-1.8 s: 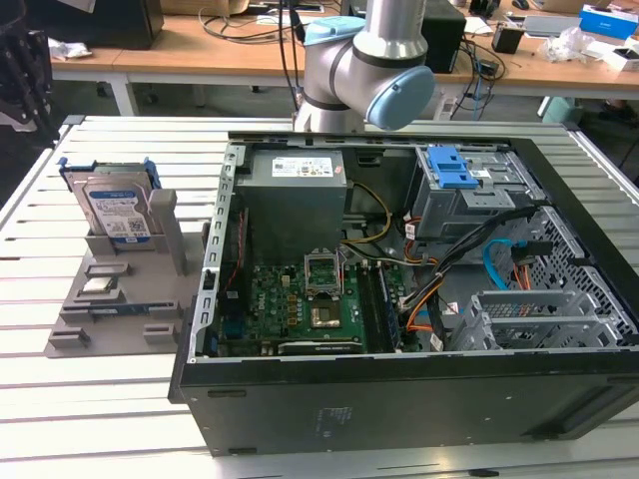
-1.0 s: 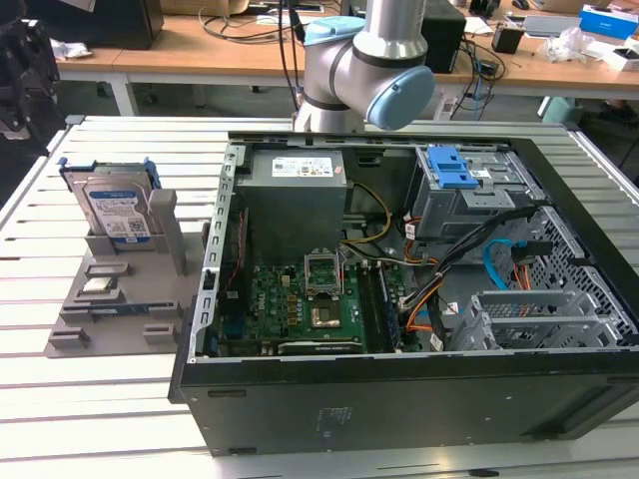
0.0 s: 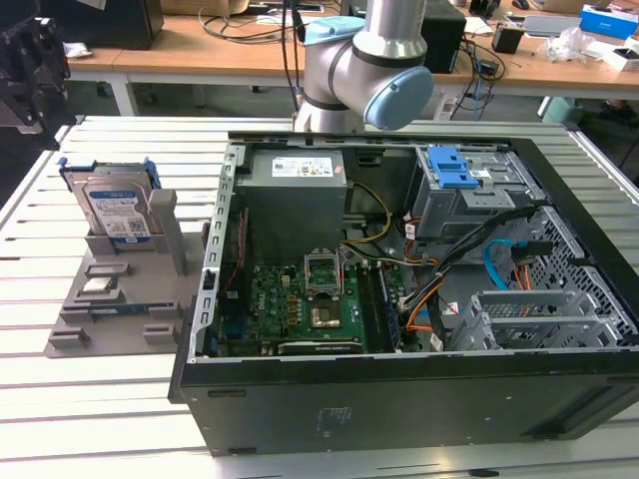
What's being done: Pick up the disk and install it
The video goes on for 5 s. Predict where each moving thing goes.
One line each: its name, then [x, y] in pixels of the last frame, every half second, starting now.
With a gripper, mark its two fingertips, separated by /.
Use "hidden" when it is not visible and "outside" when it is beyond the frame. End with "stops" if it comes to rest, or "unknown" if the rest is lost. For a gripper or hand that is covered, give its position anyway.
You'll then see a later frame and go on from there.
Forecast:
gripper: [68, 127]/[53, 150] [85, 147]/[72, 169] [91, 153]/[79, 175] [98, 163]/[87, 186] [108, 172]/[97, 194] [112, 178]/[102, 200] [115, 184]/[106, 206] [115, 184]/[106, 206] [115, 186]/[106, 206] stops

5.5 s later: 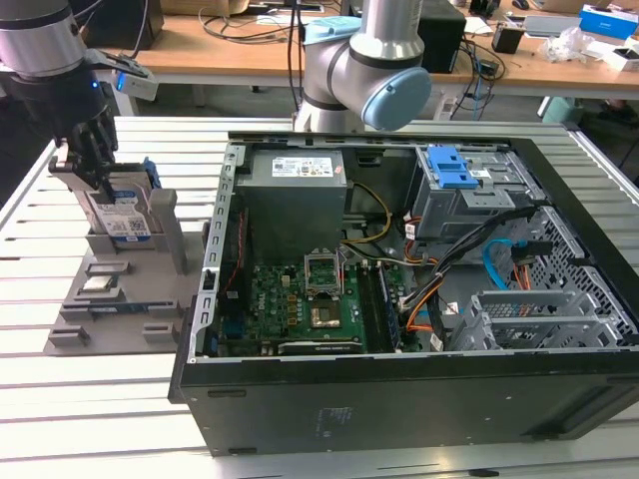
hard drive in blue caddy: [118, 207] [117, 204] [116, 202] [115, 199] [113, 194] [111, 188] [107, 180] [104, 171] [99, 158] [95, 144] [91, 131]
gripper: [114, 190]/[108, 203] [114, 189]/[108, 203] [113, 186]/[107, 199] [111, 181]/[104, 194] [109, 176]/[103, 189] [106, 169]/[100, 183] [103, 160]/[96, 173] [99, 149]/[92, 162] [95, 138]/[88, 151] [92, 126]/[84, 139] [85, 106]/[77, 119]

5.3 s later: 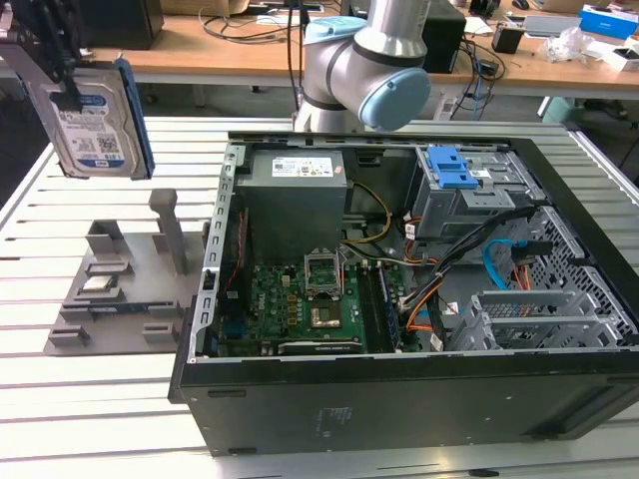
hard drive in blue caddy: [88, 123] [81, 104] [74, 85] [67, 66] [66, 62] [78, 62] [106, 62] [137, 62] [169, 62] [200, 62] [229, 62]
gripper: [81, 95]/[73, 107] [71, 68]/[62, 79] [62, 43]/[51, 54] [54, 23]/[43, 34] [54, 22]/[43, 33] [57, 22]/[47, 33] [96, 23]/[87, 33] [133, 24]/[126, 34] [166, 25]/[160, 35] [193, 26]/[189, 35] [222, 26]/[220, 36]

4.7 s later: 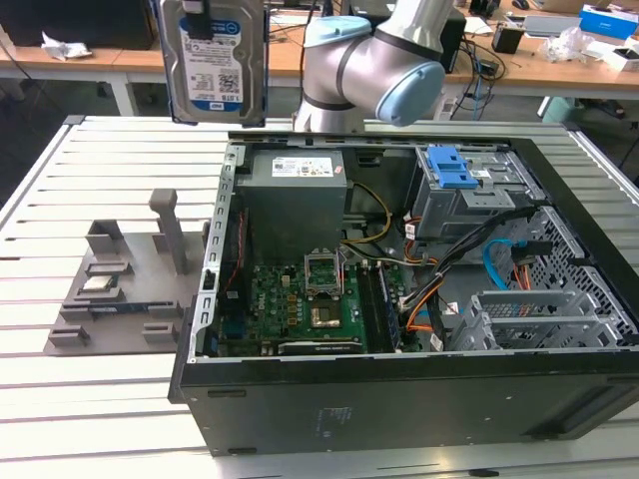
hard drive in blue caddy: [213, 62] [240, 62] [267, 62] [294, 63] [315, 63] [334, 63] [357, 64] [370, 65] [372, 69] [377, 79] [382, 92]
gripper: [204, 26]/[200, 36] [233, 27]/[231, 37] [259, 27]/[257, 37] [290, 28]/[290, 38] [312, 29]/[313, 39] [332, 29]/[334, 39] [353, 30]/[356, 40] [365, 31]/[368, 40] [367, 36]/[371, 47] [372, 47]/[376, 58] [376, 55]/[380, 67]

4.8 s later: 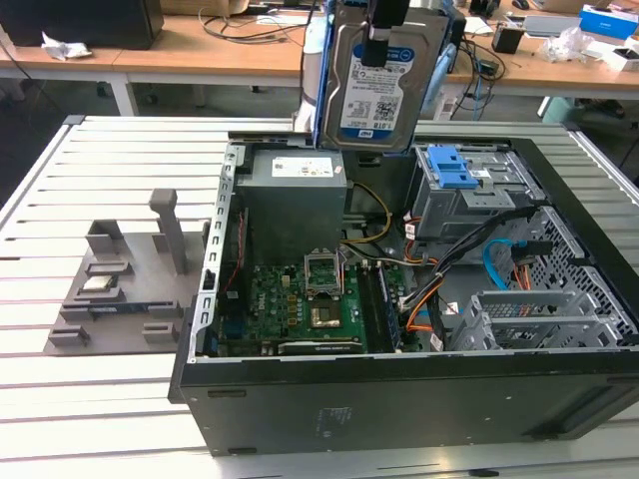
hard drive in blue caddy: [379, 86] [385, 100] [390, 115] [395, 127] [400, 138] [404, 149] [409, 163] [416, 179] [425, 196] [451, 203] [481, 207]
gripper: [374, 52]/[378, 64] [379, 63]/[383, 75] [385, 77]/[390, 91] [390, 88]/[396, 104] [394, 98]/[400, 114] [398, 109]/[405, 126] [405, 124]/[412, 143] [410, 137]/[418, 157] [418, 155]/[428, 178] [438, 157]/[448, 181] [477, 165]/[490, 190]

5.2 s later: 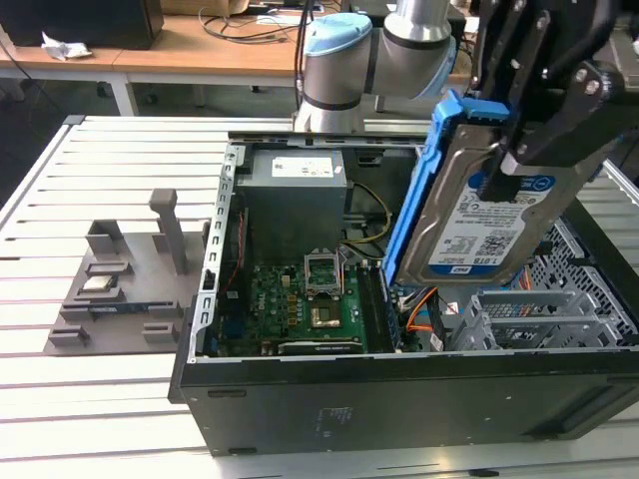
hard drive in blue caddy: [493, 209] [542, 212] [580, 216] [609, 221] [620, 225] [617, 230] [615, 234] [609, 240] [599, 249] [589, 258] [580, 267]
gripper: [493, 166]/[507, 191] [552, 169]/[571, 193] [584, 174]/[604, 198] [611, 182]/[632, 206] [616, 186]/[637, 210] [616, 186]/[637, 210] [613, 189]/[634, 213] [603, 201]/[623, 225] [592, 210]/[610, 233] [585, 218]/[603, 241] [578, 228]/[594, 251]

